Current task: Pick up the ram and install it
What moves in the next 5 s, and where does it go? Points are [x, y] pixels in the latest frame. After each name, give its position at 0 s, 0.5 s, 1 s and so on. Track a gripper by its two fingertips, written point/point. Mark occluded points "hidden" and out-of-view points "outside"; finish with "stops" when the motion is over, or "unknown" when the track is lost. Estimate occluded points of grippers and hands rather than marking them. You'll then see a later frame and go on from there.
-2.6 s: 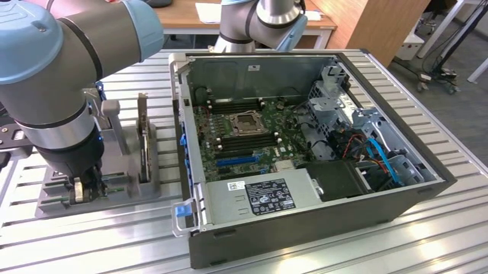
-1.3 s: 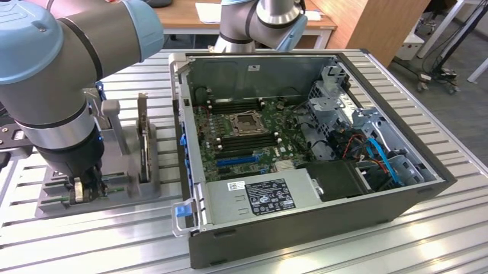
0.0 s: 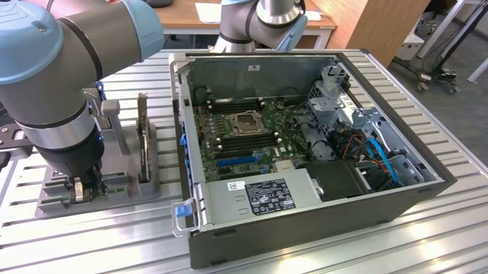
green RAM stick: [83, 197] [83, 197] [82, 196] [81, 193] [79, 191] [78, 188] [74, 184] [70, 179] [65, 174] [61, 168] [57, 163]
gripper: [98, 193]/[98, 193] [98, 193]/[98, 193] [97, 192]/[97, 192] [96, 190]/[96, 190] [94, 187]/[94, 188] [92, 184]/[92, 185] [89, 180]/[89, 180] [86, 174]/[86, 175] [83, 169]/[82, 170] [79, 164]/[79, 164] [76, 158]/[76, 159]

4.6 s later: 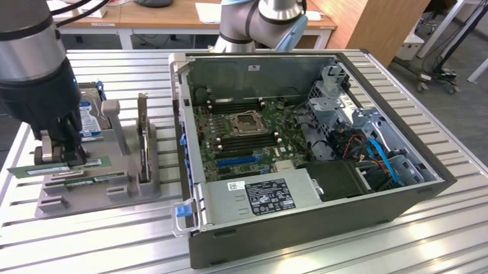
green RAM stick: [60, 167] [56, 162] [52, 157] [48, 151] [45, 146] [41, 141] [38, 135] [35, 130] [31, 124] [29, 119] [28, 117]
gripper: [79, 162]/[79, 163] [76, 157]/[76, 158] [73, 152]/[72, 153] [69, 146]/[69, 147] [66, 141]/[66, 142] [64, 136]/[63, 137] [60, 131]/[60, 132] [57, 125]/[57, 126] [53, 118]/[53, 119] [49, 112]/[49, 113] [47, 108]/[47, 108]

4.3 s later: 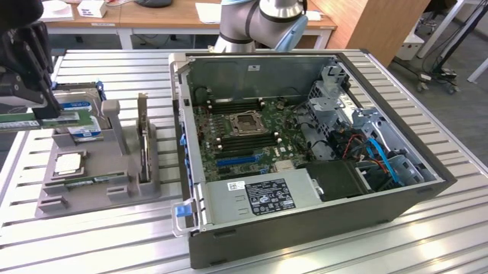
green RAM stick: [29, 120] [28, 118] [27, 116] [26, 114] [27, 112] [31, 112] [53, 111] [71, 110] [85, 109] [97, 108] [108, 107]
gripper: [51, 115]/[51, 115] [48, 109]/[48, 110] [45, 105]/[45, 106] [45, 104]/[45, 105] [45, 104]/[45, 105] [49, 104]/[49, 105] [71, 103]/[70, 103] [93, 101]/[93, 102] [106, 101]/[106, 101] [118, 100]/[118, 101] [128, 100]/[128, 100]

